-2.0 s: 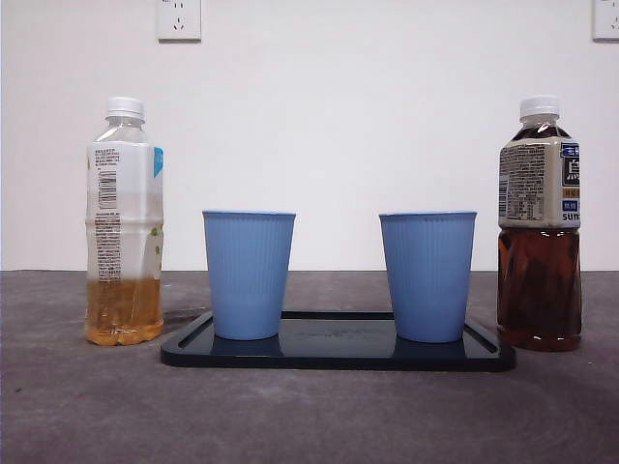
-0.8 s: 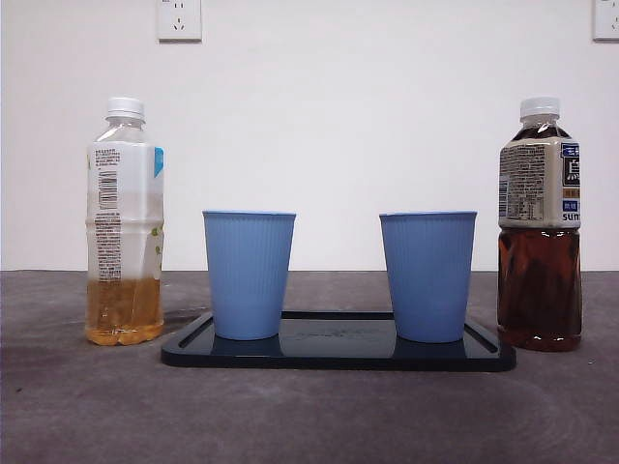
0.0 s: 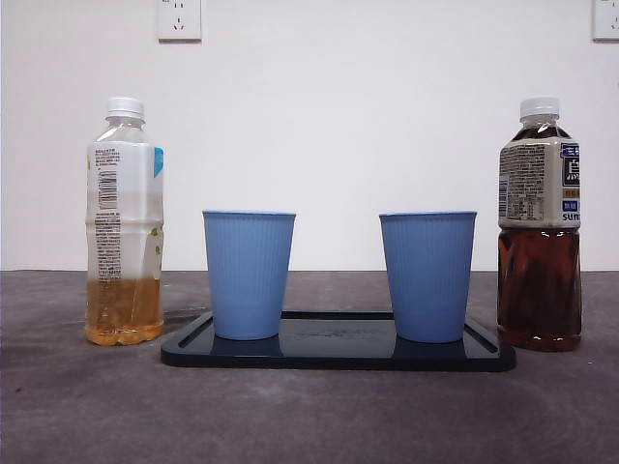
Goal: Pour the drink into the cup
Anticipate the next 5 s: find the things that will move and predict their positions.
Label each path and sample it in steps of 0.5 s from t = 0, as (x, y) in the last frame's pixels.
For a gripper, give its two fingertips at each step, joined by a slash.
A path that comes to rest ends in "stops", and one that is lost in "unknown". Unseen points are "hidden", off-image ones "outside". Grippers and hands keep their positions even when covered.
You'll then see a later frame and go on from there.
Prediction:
dark tea bottle: (540, 226) (540, 226) (539, 226) (540, 226) (560, 201) (588, 124) (581, 119) (572, 130) (564, 90) (555, 158) (539, 223)
right gripper: outside (549, 212)/(617, 231) (509, 245)/(582, 263) (499, 259)/(558, 271) (515, 243)/(563, 249) (582, 173)/(615, 169) (617, 156)/(617, 147) (612, 162)/(617, 151) (571, 145)/(604, 136) (520, 210)/(566, 206) (498, 267)/(546, 265)

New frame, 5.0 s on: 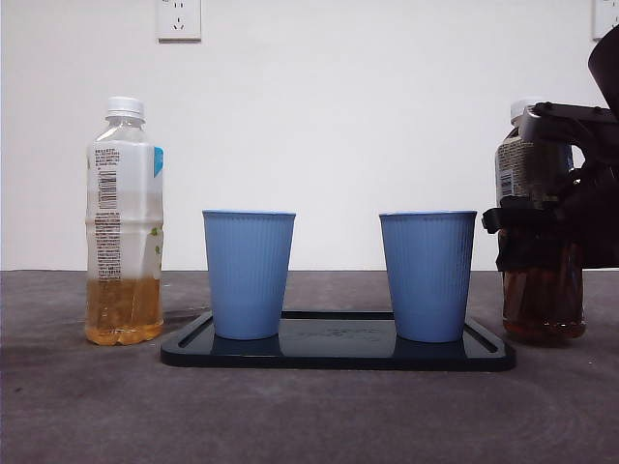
yellow drink bottle with white label: (125, 225) (125, 225) (125, 225) (125, 225) (125, 225) (125, 225) (116, 224) (100, 193) (64, 157) (52, 112) (76, 125)
left gripper: outside outside outside (122, 204)/(44, 236) (148, 241)/(71, 262) (164, 265)/(97, 279) (157, 268)/(98, 280) (141, 244)/(84, 251) (74, 218)/(26, 213) (29, 168)/(2, 161) (26, 173)/(0, 162)
right gripper: (498, 267)/(545, 265) (487, 274)/(560, 272) (514, 282)/(598, 281) (519, 192)/(612, 209) outside outside outside outside outside outside (598, 1)/(617, 19)

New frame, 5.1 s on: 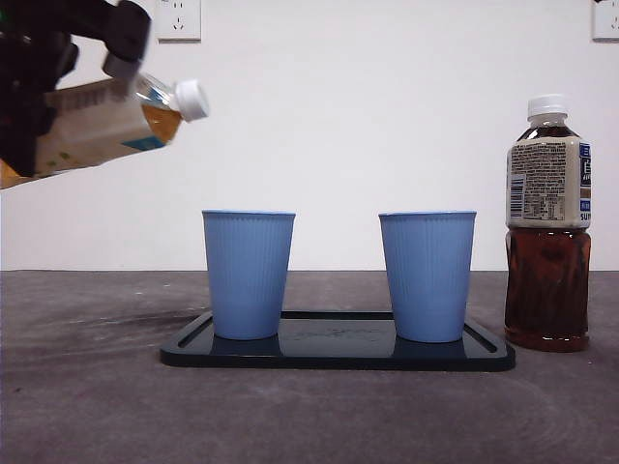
yellow drink bottle with white label: (81, 130) (114, 141) (111, 144) (113, 98) (108, 68) (111, 160) (126, 212) (131, 225) stops
left gripper: (27, 176)/(0, 164) (61, 175)/(41, 164) (56, 177)/(37, 166) (90, 144)/(58, 133) (138, 127)/(85, 125) (153, 212)/(102, 219) (165, 261)/(114, 265) (171, 278)/(102, 281) (153, 257)/(62, 262) (88, 172)/(13, 181) (45, 109)/(0, 121)
right gripper: (598, 1)/(617, 19) (604, 9)/(617, 29) (609, 14)/(617, 35) (609, 14)/(617, 35) (607, 12)/(617, 32) (602, 7)/(617, 28) (602, 7)/(617, 27) (602, 7)/(617, 27) (602, 7)/(617, 27) (597, 22)/(617, 42) (595, 61)/(617, 81)

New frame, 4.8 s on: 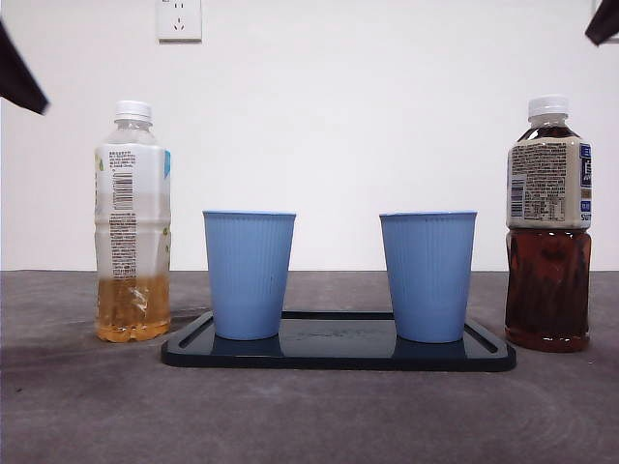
right gripper: (591, 41)/(617, 60) (600, 87)/(617, 106) (606, 116)/(617, 135) (606, 116)/(617, 135) (606, 116)/(617, 135) (606, 116)/(617, 135) outside outside outside outside outside

